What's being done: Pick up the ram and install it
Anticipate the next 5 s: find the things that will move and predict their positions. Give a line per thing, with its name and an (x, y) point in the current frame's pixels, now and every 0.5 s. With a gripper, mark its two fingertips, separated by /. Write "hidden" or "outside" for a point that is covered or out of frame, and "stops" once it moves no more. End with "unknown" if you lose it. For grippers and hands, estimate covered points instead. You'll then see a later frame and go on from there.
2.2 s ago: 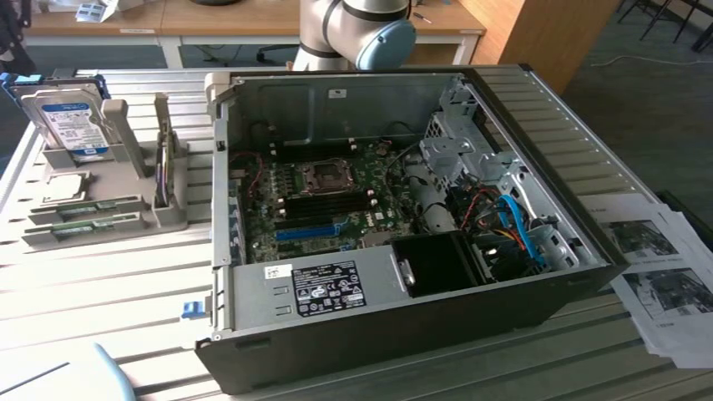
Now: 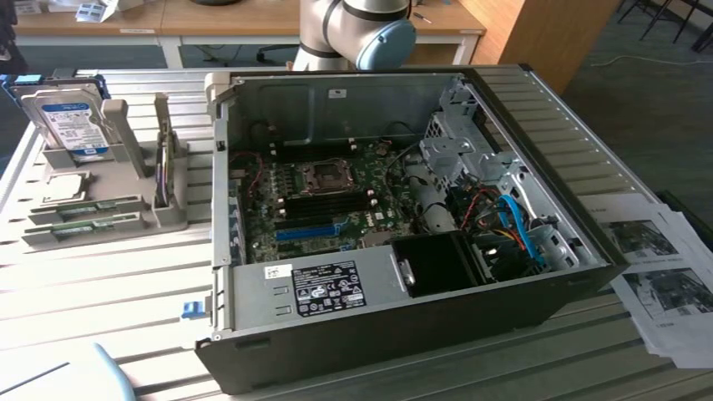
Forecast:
black robot gripper: (3, 58)/(18, 71) (4, 58)/(19, 72) (5, 58)/(21, 72) (7, 59)/(23, 72) (8, 59)/(24, 72) (9, 60)/(26, 73) (11, 61)/(28, 74) (12, 61)/(30, 75) stops

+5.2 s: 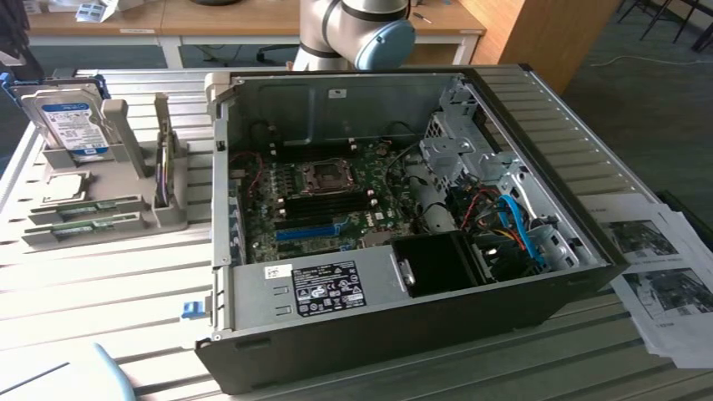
black robot gripper: (16, 65)/(33, 78) (16, 65)/(33, 79) (16, 67)/(34, 80) (17, 69)/(35, 82) (19, 74)/(36, 87) (22, 79)/(39, 92) (28, 87)/(43, 99) (34, 95)/(48, 107) (40, 102)/(52, 113) (43, 107)/(55, 117) (46, 111)/(58, 121)

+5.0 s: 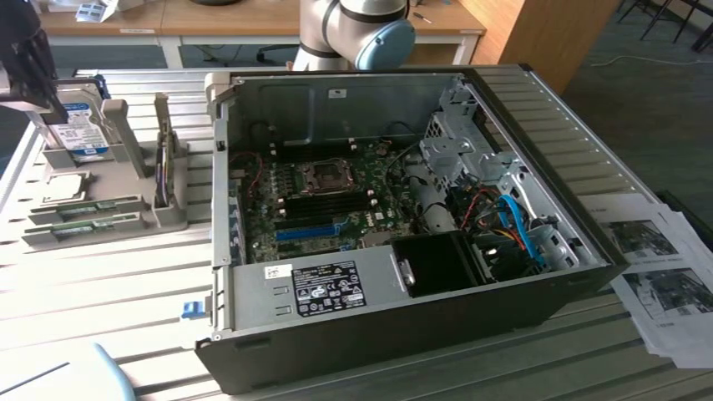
black robot gripper: (46, 111)/(58, 121) (48, 115)/(60, 125) (50, 119)/(62, 129) (53, 123)/(64, 132) (56, 126)/(67, 136) (58, 130)/(69, 139) (59, 132)/(70, 141) stops

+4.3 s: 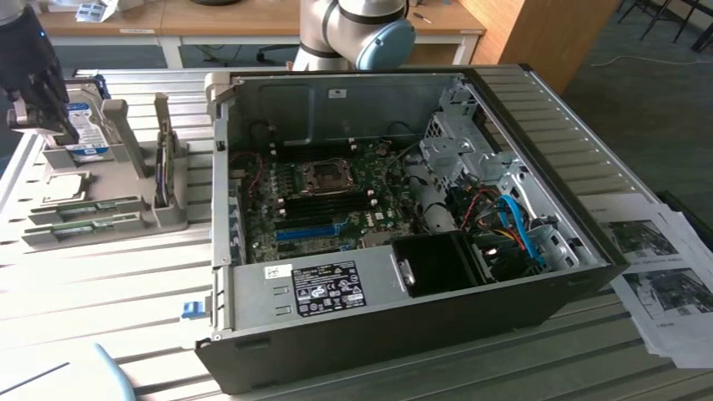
black robot gripper: (59, 134)/(70, 143) (58, 136)/(69, 144) (57, 137)/(68, 146) (56, 139)/(67, 148) (55, 140)/(67, 149) (53, 143)/(66, 151) stops

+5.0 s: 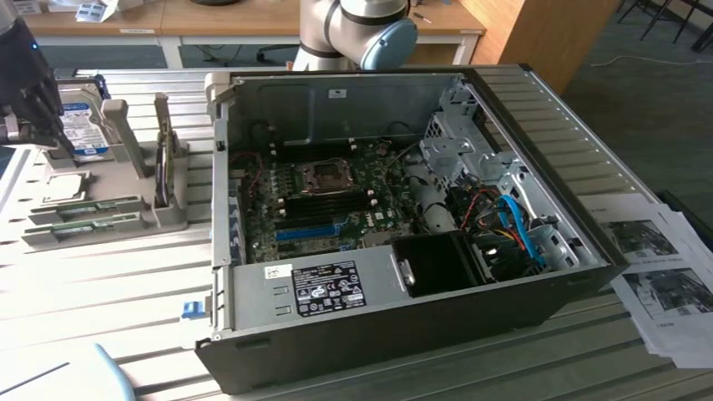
black robot gripper: (52, 147)/(65, 155) (52, 148)/(65, 156) (52, 149)/(65, 157) (52, 151)/(65, 158) (52, 151)/(65, 159) (52, 153)/(64, 161) (51, 155)/(63, 163) (50, 157)/(63, 165) (49, 160)/(62, 168) (48, 163)/(61, 171) (47, 166)/(60, 174)

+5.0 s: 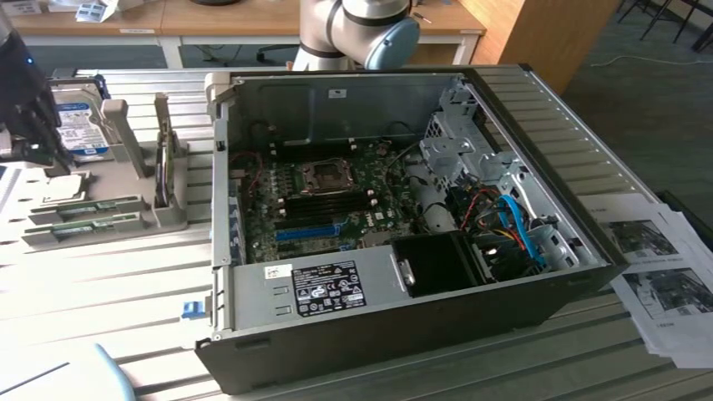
black robot gripper: (47, 166)/(60, 174) (46, 168)/(60, 176) (46, 170)/(59, 177) (46, 173)/(59, 179) (48, 175)/(61, 182) (50, 178)/(63, 184) (52, 181)/(65, 187) (53, 184)/(67, 189) (57, 189)/(71, 192) (60, 194)/(75, 196) (63, 198)/(78, 199)

